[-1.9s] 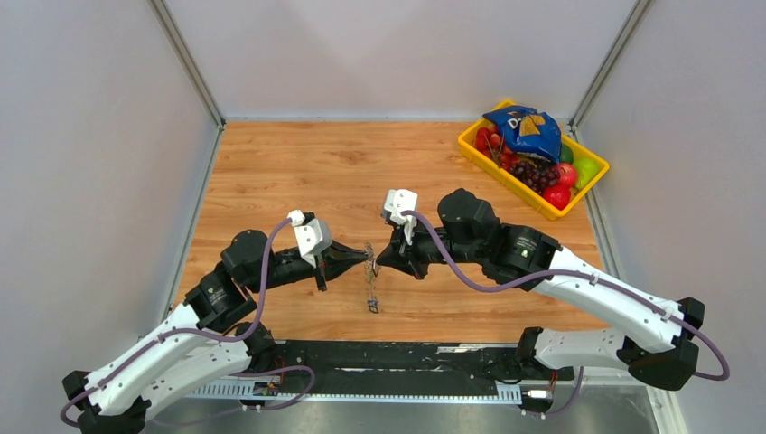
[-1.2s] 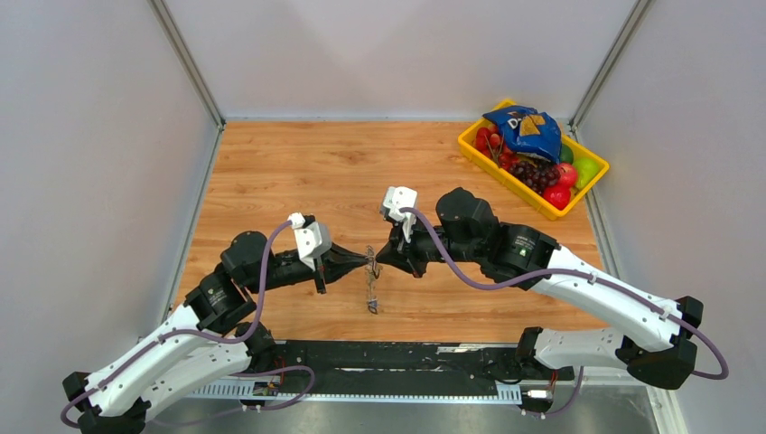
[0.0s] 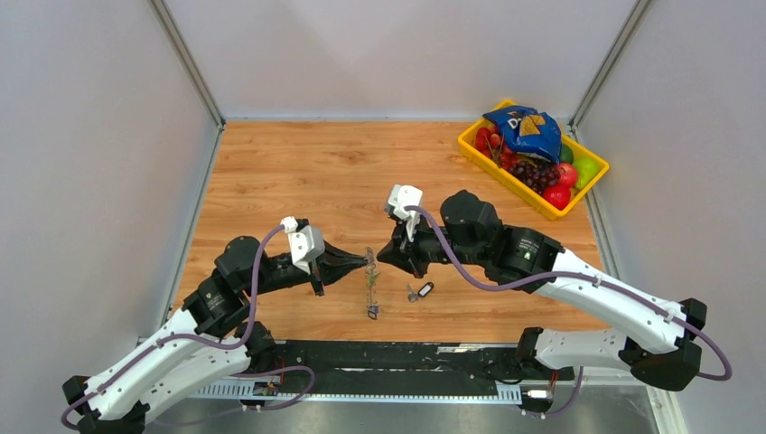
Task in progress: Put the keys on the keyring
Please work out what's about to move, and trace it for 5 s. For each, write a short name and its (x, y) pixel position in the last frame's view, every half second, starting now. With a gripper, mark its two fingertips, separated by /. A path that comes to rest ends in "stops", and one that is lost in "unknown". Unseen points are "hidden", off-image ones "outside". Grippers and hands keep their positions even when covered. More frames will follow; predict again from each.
large metal keyring with tagged keys: (371, 283) (369, 275) (368, 272) (361, 269) (354, 266) stops
key with black and white tag: (420, 291) (420, 291) (420, 291) (420, 291) (420, 291) (420, 291) (420, 291) (419, 290) (421, 288) (412, 276) (393, 266)
robot's left gripper: (367, 261)/(367, 261) (365, 254)/(365, 254) (364, 251)/(364, 251) (355, 246)/(355, 246) (346, 242)/(346, 242) (344, 243)/(344, 243) (343, 244)/(343, 244) (341, 244)/(341, 244) (340, 244)/(340, 244) (342, 243)/(342, 243) (347, 244)/(347, 244)
robot's right gripper: (378, 257)/(378, 257) (401, 272)/(410, 262) (417, 296)/(433, 292) (418, 305)/(434, 307) (415, 302)/(428, 307) (416, 299)/(425, 305) (420, 295)/(425, 299) (420, 294)/(422, 296) (424, 294)/(424, 294) (415, 272)/(415, 272) (395, 262)/(395, 262)

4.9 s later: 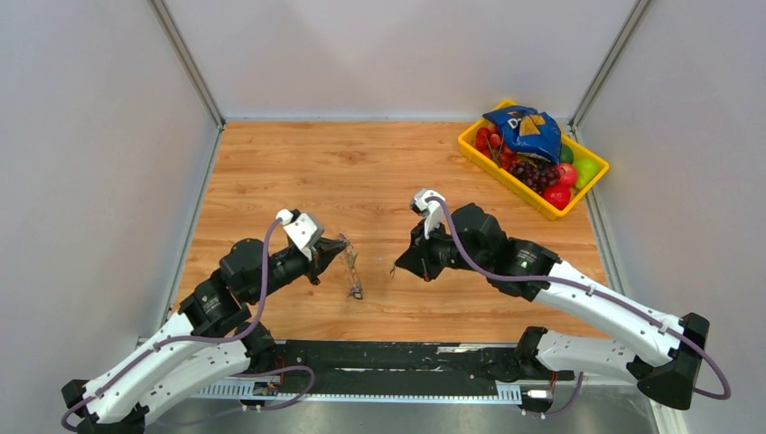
key with black and white tag: (395, 267) (383, 257) (371, 247) (359, 242) (353, 243) (351, 242) (348, 243) (347, 259) (358, 262) (361, 265) (354, 269)
robot's right gripper: (397, 263)/(397, 263) (383, 251)/(383, 251) (371, 242)/(371, 242) (357, 238)/(357, 238) (349, 236)/(349, 236) (348, 234)/(348, 234) (347, 234)/(347, 234) (348, 247)/(350, 236) (371, 253)/(373, 234) (378, 251)/(379, 235) (374, 246)/(374, 235)

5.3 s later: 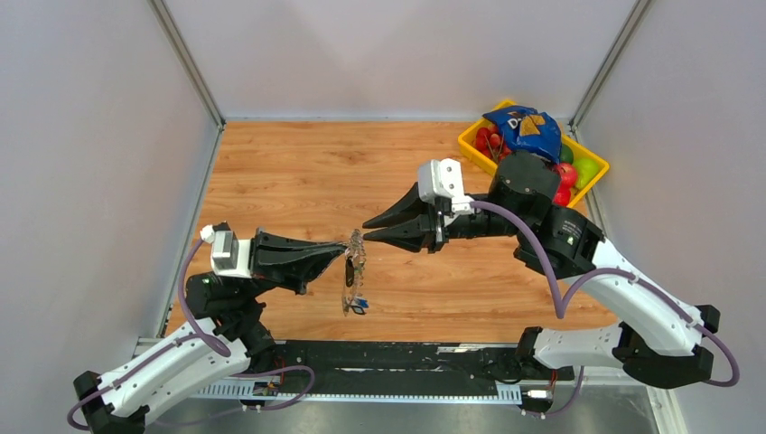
large metal keyring with tagged keys: (354, 272) (347, 272) (339, 271) (333, 271) (330, 271) (331, 273) (326, 274) (331, 272) (347, 278) (357, 298) (364, 314)
key with black and white tag: (349, 271) (341, 269) (333, 266) (330, 269) (328, 267) (327, 266) (324, 266) (337, 264) (349, 272) (359, 292) (367, 307)
robot's left gripper: (344, 245)/(344, 245) (321, 237)/(321, 237) (322, 238)/(322, 238) (320, 239)/(320, 239) (319, 239)/(319, 239) (319, 238)/(319, 238) (319, 238)/(319, 238) (313, 240)/(314, 246) (319, 230)/(321, 240) (329, 239)/(330, 252) (347, 275)/(348, 285)
robot's right gripper: (363, 234)/(363, 226) (346, 244)/(345, 235) (330, 242)/(329, 233) (325, 242)/(325, 235) (324, 241)/(324, 234) (323, 239)/(322, 234) (323, 237)/(323, 237) (327, 242)/(327, 242) (340, 251)/(340, 251) (356, 273)/(356, 273) (366, 288)/(366, 288)

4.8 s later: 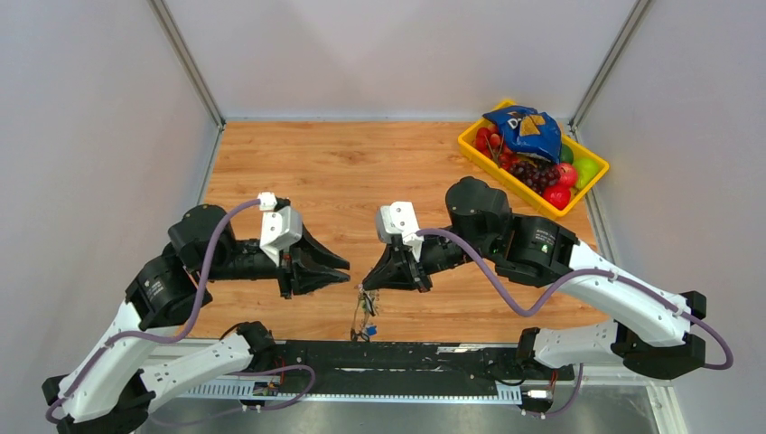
large metal keyring with tagged keys: (364, 313) (364, 315) (357, 316) (354, 317) (353, 317) (350, 317) (351, 317) (352, 317) (352, 316) (355, 326) (341, 340)
key with black and white tag: (367, 306) (366, 309) (361, 310) (358, 312) (356, 311) (353, 311) (355, 311) (356, 311) (356, 310) (360, 332) (363, 319)
robot's left gripper: (350, 266)/(350, 276) (343, 284)/(343, 294) (344, 287)/(343, 298) (344, 284)/(343, 298) (347, 283)/(346, 296) (347, 282)/(346, 294) (341, 278)/(341, 290) stops
robot's right gripper: (364, 285)/(364, 285) (364, 289)/(364, 289) (358, 291)/(358, 291) (353, 293)/(353, 293) (351, 290)/(351, 290) (349, 290)/(349, 290) (349, 291)/(349, 291) (349, 290)/(349, 290) (349, 290)/(349, 290) (348, 289)/(348, 289) (344, 284)/(344, 284)

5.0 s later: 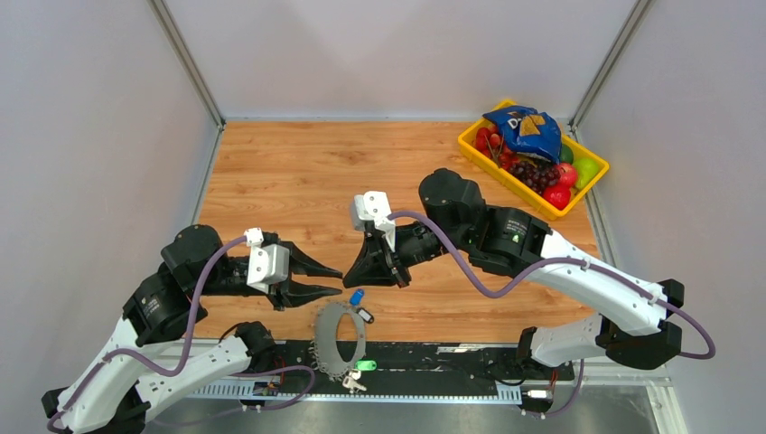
large metal keyring with tagged keys: (339, 340) (337, 340) (336, 340) (336, 340) (342, 318) (357, 286) (367, 273) stops
key with black and white tag: (363, 314) (362, 309) hidden hidden hidden hidden hidden (395, 249) stops
key with black head: (348, 381) (342, 388) (341, 388) (341, 388) (344, 367) (351, 332) (354, 318) (354, 318) (354, 318) hidden hidden
robot's left gripper: (343, 276)/(343, 290) (343, 263)/(345, 279) (322, 232)/(335, 247) (296, 225)/(318, 236) (281, 224)/(307, 233) (281, 224)/(308, 232) (282, 224)/(309, 232) (277, 223)/(304, 231) stops
robot's right gripper: (344, 283)/(344, 283) (366, 305)/(365, 294) (366, 325)/(370, 309) (347, 337)/(347, 337) (337, 309)/(337, 309) (378, 256)/(378, 256) (361, 283)/(366, 275) (361, 308)/(363, 294) (359, 302)/(359, 289) (354, 308)/(353, 296) (355, 309)/(355, 299)

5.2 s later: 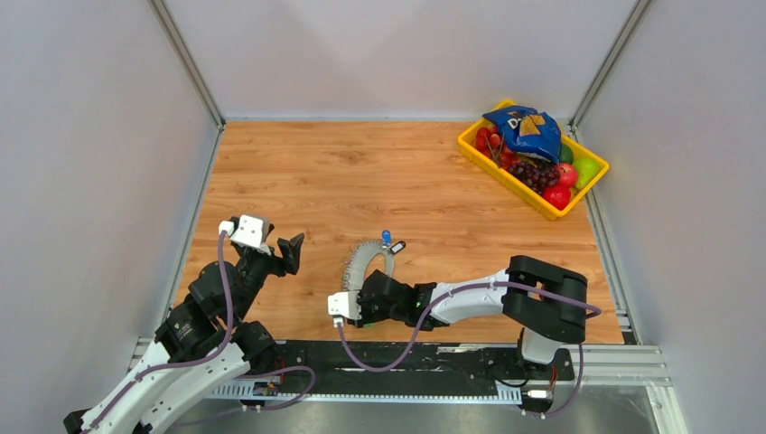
large metal keyring with tagged keys: (367, 272) (368, 272) (369, 271) (367, 276) (362, 294) (371, 296) (378, 306) (377, 310) (374, 299) (370, 297) (366, 298)
key with black and white tag: (395, 249) (396, 250) (399, 252) (397, 262) (367, 321) (370, 317) (379, 329) (379, 344) (382, 314) (376, 312) (366, 324)
key with black head: hidden hidden hidden hidden (357, 280) (367, 283) (375, 297) (373, 302) (371, 328) (377, 336) (385, 334)
robot's left gripper: (273, 225)/(302, 233) (273, 225)/(302, 233) (271, 225)/(300, 233) (269, 225)/(299, 234) (301, 228)/(325, 247) (315, 227)/(333, 255) (343, 221)/(354, 257) (360, 243)/(360, 283) (359, 242)/(359, 282) (360, 246)/(359, 284) (362, 260)/(360, 280)
robot's right gripper: (355, 307)/(355, 300) (355, 302)/(355, 301) (354, 299)/(354, 299) (358, 287)/(358, 287) (362, 270)/(362, 270) (376, 269)/(376, 269) (379, 288)/(379, 288) (381, 285)/(381, 285) (373, 286)/(373, 286) (369, 285)/(369, 285) (367, 281)/(367, 281)

